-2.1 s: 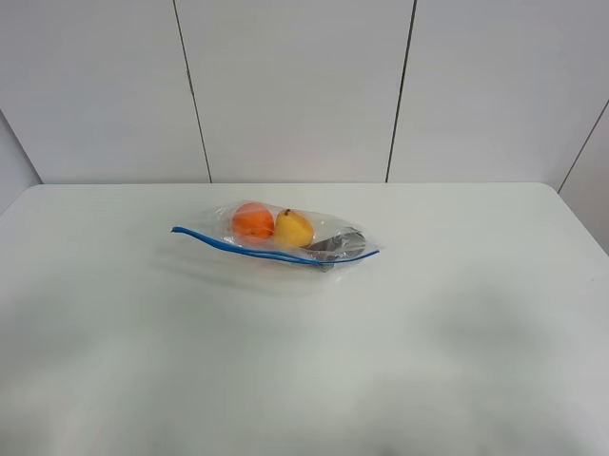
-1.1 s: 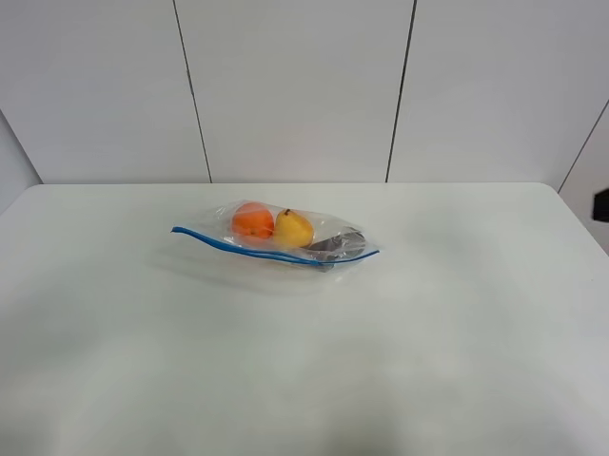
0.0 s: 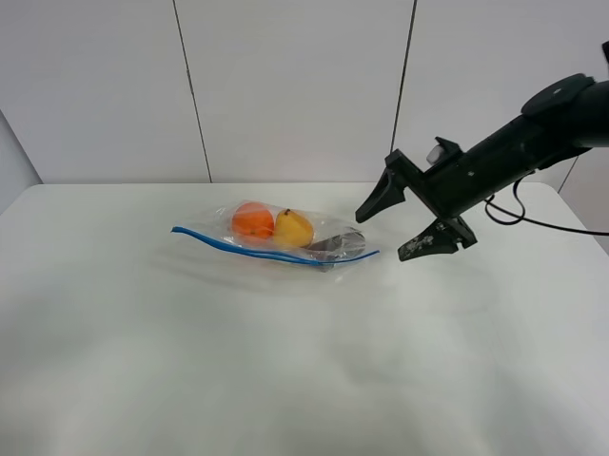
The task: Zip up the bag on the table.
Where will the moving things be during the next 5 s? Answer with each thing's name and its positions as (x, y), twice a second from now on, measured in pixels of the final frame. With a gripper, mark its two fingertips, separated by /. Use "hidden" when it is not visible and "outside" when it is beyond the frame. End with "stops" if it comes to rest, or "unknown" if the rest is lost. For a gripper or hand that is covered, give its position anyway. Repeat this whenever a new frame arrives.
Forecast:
clear zip bag with blue zipper holding fruit: (284, 237) (284, 237) (283, 237) (283, 237) (283, 237) (283, 237) (282, 237) (282, 237) (280, 235) (275, 229) (274, 227)
right gripper: (358, 219)/(400, 256) (327, 246)/(354, 274) (334, 256)/(348, 271) (333, 255)/(354, 274) (331, 254)/(360, 277) (341, 255)/(361, 270) (347, 258)/(356, 265) (349, 258)/(354, 263) (345, 253)/(349, 258) (335, 238)/(338, 244) (334, 237)/(338, 242)

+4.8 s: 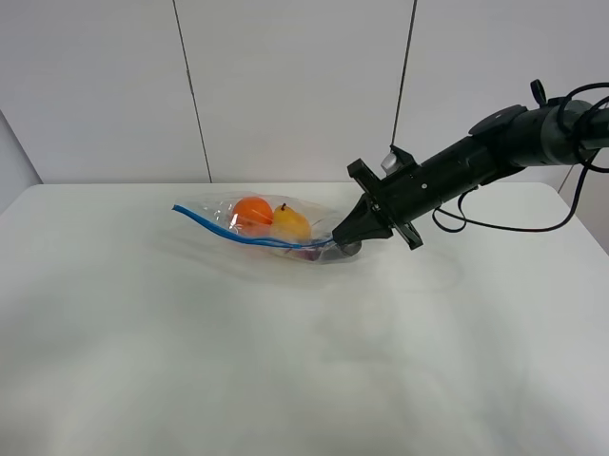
left gripper: outside outside outside (63, 192)/(25, 155) (195, 201)/(145, 155) (291, 250)/(259, 202) (302, 254)/(277, 212) (314, 259)/(296, 222) (317, 258)/(304, 227) (316, 255)/(305, 231) (315, 252)/(307, 235)

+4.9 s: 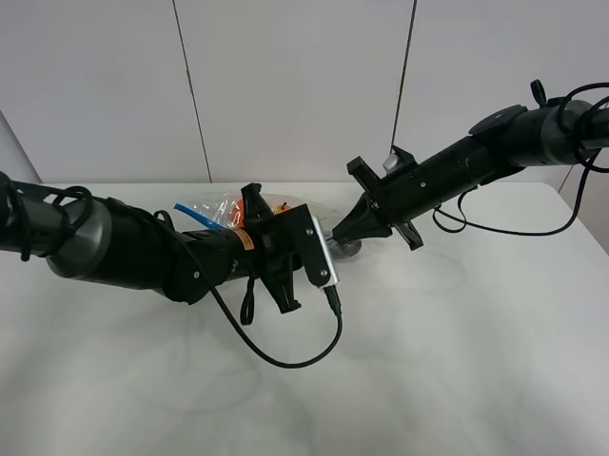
left gripper: (315, 253)/(306, 234) (314, 249)/(309, 239) (313, 246)/(311, 242) (312, 245)/(310, 241) (297, 237)/(295, 233) (276, 225)/(274, 221) (254, 213)/(252, 209) (228, 204)/(226, 201) (199, 199)/(197, 195) (169, 200)/(155, 189) (155, 195)/(131, 173)

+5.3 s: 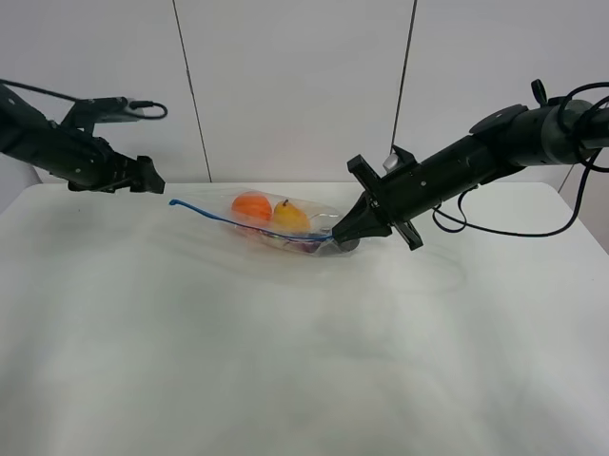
left gripper: (164, 187)/(145, 162) (125, 229)/(70, 230) (102, 242)/(36, 248) outside outside outside outside outside outside outside outside
right gripper: (333, 235)/(337, 240) (333, 235)/(337, 240) (333, 235)/(337, 240) (333, 235)/(337, 240) (333, 235)/(337, 240) (333, 235)/(337, 240) (333, 235)/(337, 240) (329, 232)/(345, 248) (373, 215)/(417, 226) (440, 195)/(501, 197) (484, 230)/(554, 233)

